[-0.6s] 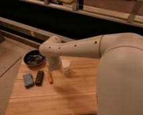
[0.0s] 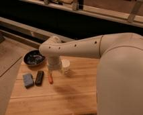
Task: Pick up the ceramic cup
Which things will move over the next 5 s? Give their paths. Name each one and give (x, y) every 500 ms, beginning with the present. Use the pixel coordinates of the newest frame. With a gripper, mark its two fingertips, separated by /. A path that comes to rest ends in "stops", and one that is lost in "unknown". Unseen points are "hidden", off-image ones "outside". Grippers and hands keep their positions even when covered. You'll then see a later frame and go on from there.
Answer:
robot's right gripper: (50, 76)/(64, 74) (50, 76)/(64, 74) (50, 76)/(64, 74) (50, 76)/(64, 74) (49, 74)/(63, 72) (50, 68)/(64, 67) (56, 64)/(70, 63) (56, 63)/(69, 62) (54, 63)/(66, 62) (51, 66)/(63, 65) (55, 70)/(63, 69)

